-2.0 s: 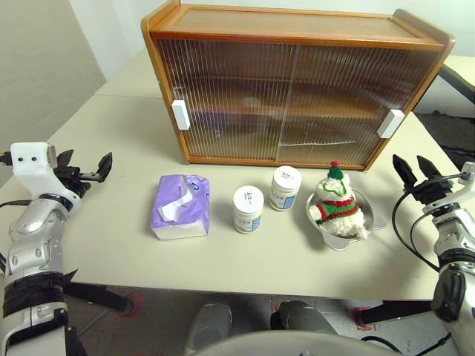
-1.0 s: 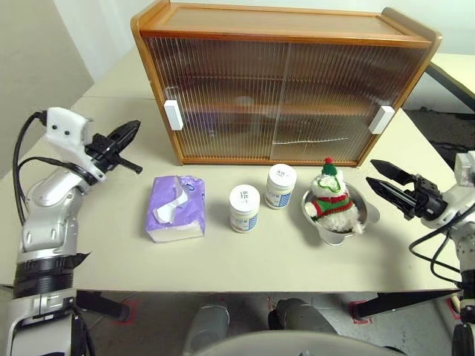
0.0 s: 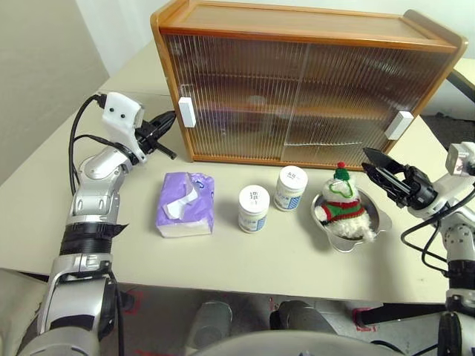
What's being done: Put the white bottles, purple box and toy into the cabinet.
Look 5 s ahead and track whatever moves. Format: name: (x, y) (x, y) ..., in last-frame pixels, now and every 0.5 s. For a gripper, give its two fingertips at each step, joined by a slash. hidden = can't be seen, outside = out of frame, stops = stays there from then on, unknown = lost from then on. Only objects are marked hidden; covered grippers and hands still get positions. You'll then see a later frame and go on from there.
ribbed glass sliding door: (235, 97) (239, 98) (242, 99) (239, 101) (233, 101) (237, 101) (261, 102) (312, 103) (330, 102) (324, 102) (331, 104)
purple tissue pack: (186, 205) (188, 204) (183, 207) (179, 209) (175, 211) (179, 210) (180, 209) (178, 210) (177, 212) (171, 219) (178, 214)
white bottle with blue label: (253, 209) (254, 209) (250, 209) (247, 210) (243, 211) (246, 210) (246, 210) (246, 210) (245, 212) (241, 215) (246, 213)
white bottle with blue label: (290, 188) (291, 189) (286, 188) (283, 188) (278, 188) (281, 188) (283, 188) (282, 188) (281, 189) (277, 190) (282, 190)
left gripper: (174, 111)/(176, 113) (180, 112)/(182, 113) (193, 117)/(195, 119) (224, 118)/(226, 119) (194, 117)/(196, 119) (177, 111)/(180, 113) (201, 111)/(203, 113) (249, 107)/(252, 109) (266, 111)/(268, 113) (226, 107)/(233, 121) (145, 164)/(164, 168)
right gripper: (363, 148)/(361, 164) (360, 153)/(358, 168) (359, 151)/(360, 168) (351, 158)/(354, 179) (347, 159)/(350, 180) (344, 156)/(347, 177) (344, 162)/(347, 183) (347, 164)/(349, 185) (354, 167)/(354, 188) (353, 164)/(353, 185) (344, 162)/(346, 183)

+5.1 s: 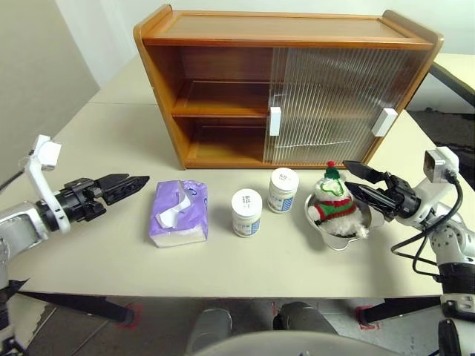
ribbed glass sliding door: (332, 105) (326, 103) (330, 103) (330, 103) (331, 102) (332, 102) (333, 103) (340, 105) stops
purple tissue pack: (179, 213) (178, 214) (185, 205) (177, 204) (176, 204) (181, 205) (183, 163) (208, 108) (221, 78) (222, 84) (231, 88)
left gripper: (129, 175)/(150, 177) (173, 205)/(175, 209) (172, 183)/(170, 194) (171, 173)/(169, 193) (169, 181)/(168, 197) (172, 196)/(172, 207) (170, 154)/(172, 166) (192, 101)/(194, 113) (206, 69)/(214, 90) (214, 57)/(216, 87) (226, 83)/(220, 94)
right gripper: (342, 162)/(344, 182) (342, 167)/(344, 188) (342, 167)/(343, 187) (342, 167)/(343, 187) (341, 168)/(344, 189) (341, 169)/(343, 191) (341, 167)/(343, 189) (341, 166)/(343, 188) (340, 167)/(343, 189) (338, 168)/(341, 191) (336, 169)/(339, 191)

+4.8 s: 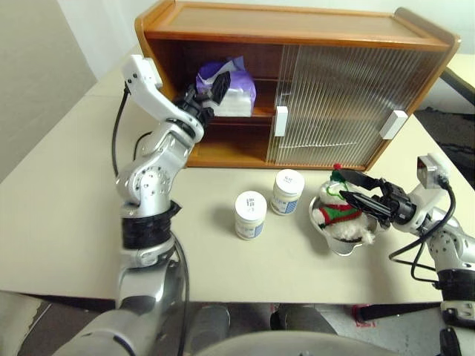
ribbed glass sliding door: (339, 105) (347, 105) (345, 105) (338, 104) (335, 104) (329, 103) (328, 103) (329, 103) (330, 103) stops
purple tissue pack: (226, 88) (238, 88) (234, 82) (228, 78) (226, 79) (220, 81) (219, 80) (220, 80) (220, 80) (221, 78) (223, 77)
white bottle with blue label: (250, 215) (255, 212) (255, 211) (250, 212) (248, 213) (244, 214) (244, 213) (245, 213) (238, 193) (220, 152) (217, 138)
left gripper: (228, 71)/(215, 89) (224, 101)/(227, 102) (237, 95)/(240, 97) (239, 86)/(244, 89) (206, 133)/(221, 155) (215, 185)/(224, 217) (230, 203)/(237, 235) (244, 208)/(251, 236) (240, 192)/(251, 213) (213, 154)/(235, 166) (209, 141)/(232, 150)
right gripper: (337, 170)/(339, 192) (335, 168)/(338, 190) (335, 171)/(337, 194) (334, 169)/(337, 192) (332, 164)/(336, 190) (330, 154)/(328, 184) (331, 154)/(327, 183) (332, 156)/(328, 184) (330, 158)/(328, 187) (326, 160)/(324, 189) (325, 162)/(323, 191)

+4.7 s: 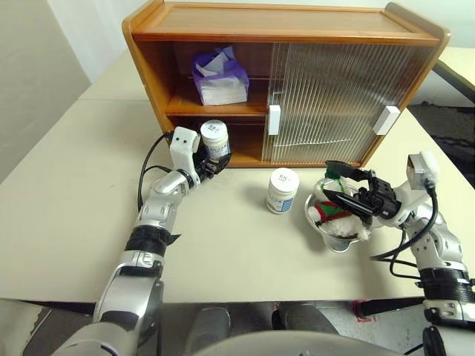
purple tissue pack: (220, 78) (225, 76) (229, 75) (226, 75) (223, 74) (221, 75) (225, 75) (231, 74) stops
white bottle with blue label: (216, 141) (218, 136) (220, 132) (223, 132) (226, 133) (213, 133) (214, 133) (218, 133) (220, 132) stops
left gripper: (208, 143)/(232, 154) (209, 140)/(232, 148) (210, 137)/(233, 144) (212, 137)/(237, 144) (214, 137)/(241, 144) (201, 140)/(225, 147) (202, 141)/(227, 148) (207, 138)/(232, 145) (204, 140)/(228, 147) (202, 142)/(224, 148) (203, 140)/(216, 145)
right gripper: (325, 162)/(323, 191) (325, 162)/(323, 191) (326, 162)/(323, 191) (325, 162)/(322, 191) (324, 162)/(322, 191) (321, 162)/(319, 191) (318, 163)/(317, 191) (317, 164)/(315, 193) stops

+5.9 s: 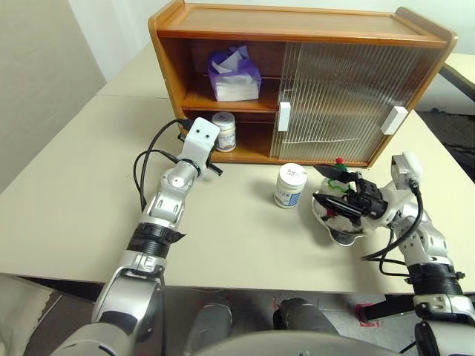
ribbed glass sliding door: (342, 102) (341, 102) (341, 102) (336, 102) (338, 102) (337, 102) (334, 102) (332, 101) (327, 101) (332, 102) (327, 102)
purple tissue pack: (235, 76) (234, 76) (235, 77) (232, 77) (231, 77) (230, 77) (228, 77) (225, 78) (221, 78) (228, 80) (222, 80)
white bottle with blue label: (224, 132) (225, 132) (226, 133) (231, 130) (233, 130) (232, 130) (239, 129) (248, 127) (247, 126) (252, 126) (247, 127)
left gripper: (213, 138)/(217, 141) (214, 138)/(218, 141) (215, 139)/(218, 141) (223, 135)/(227, 137) (225, 134)/(229, 136) (225, 133)/(229, 135) (233, 132)/(237, 134) (245, 133)/(248, 135) (235, 145)/(240, 149) (240, 168)/(253, 191) (270, 178)/(282, 203)
right gripper: (313, 165)/(312, 194) (312, 165)/(312, 194) (312, 165)/(312, 194) (312, 165)/(312, 194) (312, 164)/(311, 193) (313, 165)/(312, 194) (316, 166)/(314, 196) (316, 167)/(315, 198) (317, 168)/(316, 198) (323, 167)/(323, 198) (331, 163)/(330, 195)

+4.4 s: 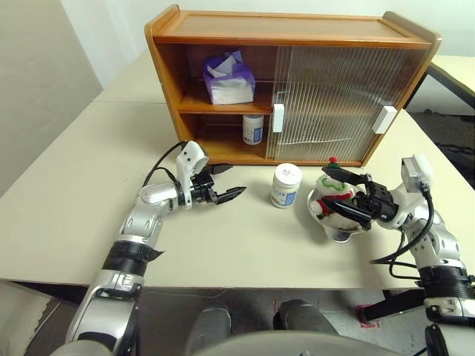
white bottle with blue label: (286, 185) (281, 186) (281, 186) (253, 163) (226, 141) (223, 137) (220, 133) (218, 133) (220, 134) stops
left gripper: (234, 165)/(246, 188) (266, 177)/(278, 202) (284, 183)/(295, 208) (249, 163)/(267, 178) (217, 142)/(238, 150) (214, 140)/(235, 146) (211, 136)/(233, 142) (206, 136)/(234, 143) (206, 140)/(234, 146) (236, 138)/(255, 142) (265, 135)/(276, 138)
right gripper: (321, 168)/(321, 199) (331, 163)/(330, 196) (332, 160)/(330, 191) (327, 160)/(325, 191) (324, 161)/(322, 192) (323, 162)/(323, 193) (323, 163)/(323, 195) (324, 164)/(324, 196) (324, 165)/(325, 197) (331, 161)/(330, 192) (337, 157)/(336, 186)

